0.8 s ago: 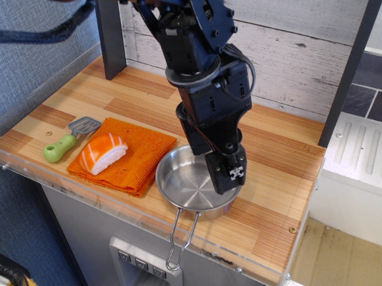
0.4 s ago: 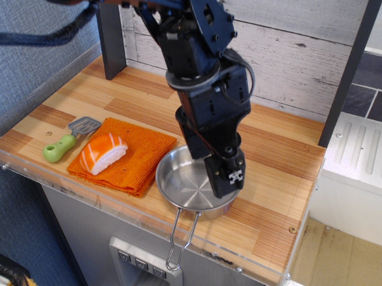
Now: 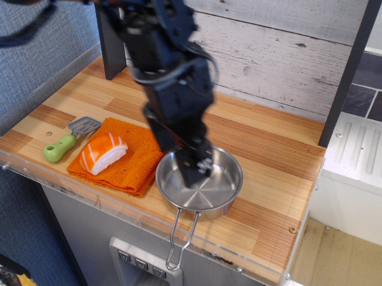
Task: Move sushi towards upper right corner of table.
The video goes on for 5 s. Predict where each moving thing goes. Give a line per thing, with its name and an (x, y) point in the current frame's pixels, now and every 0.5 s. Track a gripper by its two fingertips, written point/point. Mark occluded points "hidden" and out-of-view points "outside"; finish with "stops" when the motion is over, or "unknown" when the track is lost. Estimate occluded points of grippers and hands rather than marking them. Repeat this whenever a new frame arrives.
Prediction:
salmon sushi toy: (104, 153) (104, 153) (104, 153) (104, 153) (107, 156) (120, 155) (146, 133) (173, 110) (240, 105) (274, 126) (275, 135)
black robot gripper: (168, 150)/(192, 184) (122, 137)/(148, 166) (92, 135)/(120, 159) (78, 141)/(108, 164) (94, 150)/(126, 176) (108, 148)/(131, 169) (135, 126)/(158, 147) (162, 104)/(186, 125) (227, 101)/(253, 120) (259, 122)/(286, 141) (259, 132)/(289, 153)

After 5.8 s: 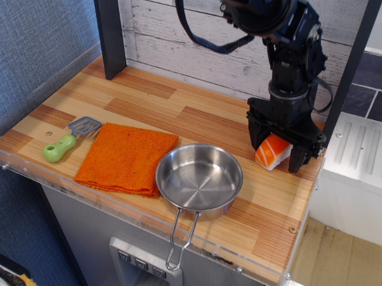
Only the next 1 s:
black robot gripper: (257, 148)/(293, 171) (257, 123)/(296, 148) (252, 107)/(294, 132)

